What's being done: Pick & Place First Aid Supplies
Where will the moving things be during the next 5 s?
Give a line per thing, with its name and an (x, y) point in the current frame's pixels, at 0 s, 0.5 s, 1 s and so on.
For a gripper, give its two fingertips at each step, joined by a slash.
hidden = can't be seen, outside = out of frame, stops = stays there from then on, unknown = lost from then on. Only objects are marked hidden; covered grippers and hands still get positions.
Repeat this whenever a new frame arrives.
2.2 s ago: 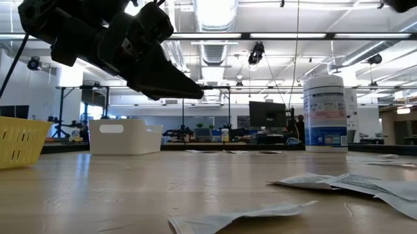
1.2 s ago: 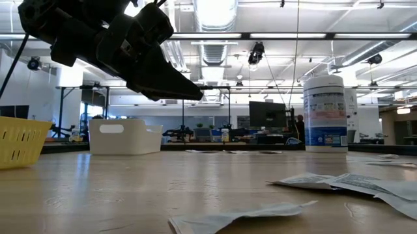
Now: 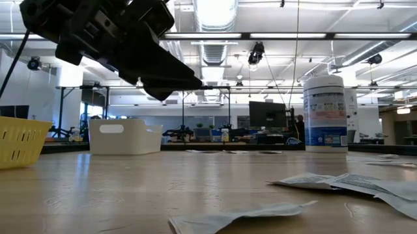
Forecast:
wrapped adhesive bandage: (392, 164) (392, 164) (392, 164) (392, 164) (392, 164) (392, 164) (395, 165) (386, 167) (354, 167) (323, 167) (300, 165)
robot's left gripper: (197, 83)/(191, 75) (184, 104)/(178, 97) (182, 108)/(176, 100) (187, 105)/(183, 97) (191, 101)/(187, 95) (192, 101)/(188, 95) (191, 102)/(187, 96) (191, 102)/(187, 96) (191, 102)/(187, 96) (192, 103)/(187, 99) (204, 87)/(201, 81)
robot's right gripper: outside (383, 3)/(379, 21) (341, 86)/(344, 89) (369, 114)/(372, 114) (377, 142)/(380, 142) (375, 165)/(375, 165) (378, 164)/(378, 164) (382, 156)/(382, 156) (374, 182)/(374, 182) (318, 179)/(318, 179) (286, 149)/(286, 150)

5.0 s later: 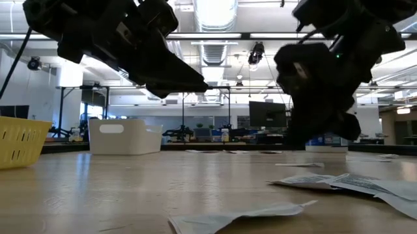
wrapped adhesive bandage: (300, 165) (300, 165) (300, 165) (300, 165) (296, 165) (293, 165) (291, 165) (289, 165) (284, 164) (278, 163) (274, 164)
robot's left gripper: (204, 87)/(201, 81) (237, 100)/(236, 99) (270, 132)/(270, 132) (276, 152)/(276, 152) (267, 161)/(267, 161) (258, 173)/(258, 173) (256, 176)/(256, 176) (253, 179)/(253, 179) (249, 185)/(249, 185) (247, 187)/(247, 187) (251, 163)/(251, 163)
robot's right gripper: (286, 149)/(286, 150) (303, 118)/(303, 118) (318, 115)/(318, 115) (322, 116)/(322, 117) (320, 117)/(320, 117) (343, 124)/(330, 125) (316, 159)/(306, 153) (303, 175)/(295, 165) (301, 173)/(295, 165) (294, 169)/(292, 166) (290, 165)/(290, 165)

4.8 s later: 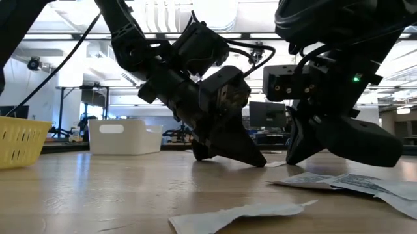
wrapped adhesive bandage: (275, 164) (273, 163) (272, 163) (271, 163) (270, 163) (264, 161) (262, 158) (279, 129) (300, 93) (302, 76) (300, 67)
robot's left gripper: (250, 181)/(250, 181) (256, 144)/(256, 144) (250, 152)/(250, 152) (259, 148)/(259, 148) (251, 157)/(251, 157) (250, 159)/(250, 159) (248, 156)/(248, 156) (236, 134)/(236, 134) (235, 126)/(235, 126) (251, 105)/(251, 105) (257, 95)/(256, 95)
robot's right gripper: (292, 168)/(292, 168) (288, 161)/(288, 161) (281, 150)/(281, 150) (300, 152)/(298, 149) (284, 166)/(276, 157) (269, 162)/(265, 157) (268, 159)/(268, 159) (290, 137)/(290, 137) (311, 91)/(311, 91) (315, 86)/(315, 86) (309, 73)/(309, 73)

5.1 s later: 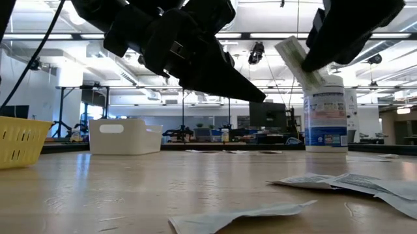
wrapped adhesive bandage: (300, 64) (288, 63) (284, 64) (284, 65) (284, 67) (192, 63) (100, 59) hidden hidden hidden hidden
robot's left gripper: (257, 95)/(256, 94) (271, 69)/(272, 61) (277, 55)/(278, 46) (277, 52)/(277, 51) (275, 56)/(275, 56) (218, 73)/(218, 73) (109, 60)/(109, 60) (8, 62)/(8, 62) outside outside outside
robot's right gripper: (305, 72)/(305, 72) (292, 69)/(292, 69) (287, 69)/(287, 69) (287, 69)/(287, 69) (285, 67)/(285, 71) (299, 77)/(298, 82) (298, 82)/(297, 85) (294, 84)/(293, 87) (273, 81)/(272, 82) (265, 75)/(263, 78) (266, 76)/(267, 81)

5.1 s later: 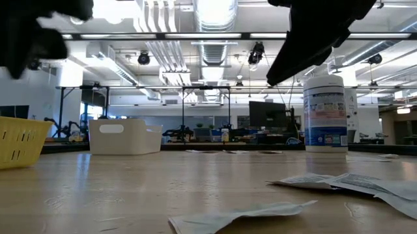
white printed wipe packet: (308, 181) (308, 181) (308, 181) (306, 179) (300, 174) (279, 168) (257, 163) (244, 160) stops
white printed wipe packet: (356, 183) (356, 183) (356, 183) (357, 182) (354, 180) (340, 179) (326, 178) (317, 177) stops
robot's left gripper: (12, 75)/outside (149, 20)/(142, 9) (155, 27)/(147, 18) (162, 33)/(157, 25) (171, 41)/(168, 35) (163, 65)/(161, 60) (162, 84)/(158, 85) (192, 107)/(185, 117) (220, 132)/(214, 147) (220, 144)/(213, 157) (224, 152)/(216, 165)
robot's right gripper: (269, 79)/(269, 83) (288, 84)/(288, 91) (298, 136)/(296, 139) (308, 161)/(308, 161) (308, 180)/(308, 180) (259, 166)/(259, 166) (251, 162)/(251, 162) (250, 162)/(250, 162) (250, 162)/(250, 162) (249, 162)/(249, 162) (244, 158)/(244, 158)

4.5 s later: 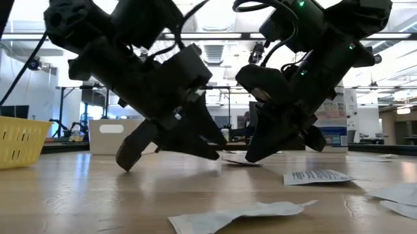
white printed wipe packet: (243, 160) (244, 162) (244, 163) (243, 161) (239, 157) (239, 157) (239, 157) (239, 156) (240, 155) (272, 143) (353, 83)
robot's left gripper: (220, 144)/(213, 157) (224, 152)/(216, 165) (220, 158)/(212, 170) (213, 167)/(211, 171) (211, 170)/(211, 171) (211, 171)/(211, 171) (211, 171)/(211, 171) (211, 170)/(211, 171) (216, 166)/(216, 167) (212, 151)/(210, 153) (201, 155)/(199, 157)
robot's right gripper: (249, 162)/(249, 162) (244, 158)/(244, 158) (244, 158)/(244, 158) (252, 128)/(252, 128) (260, 128)/(260, 128) (255, 133)/(262, 139) (251, 150)/(260, 158) (244, 151)/(250, 157) (247, 154)/(247, 154) (273, 140)/(273, 140) (350, 82)/(351, 82)

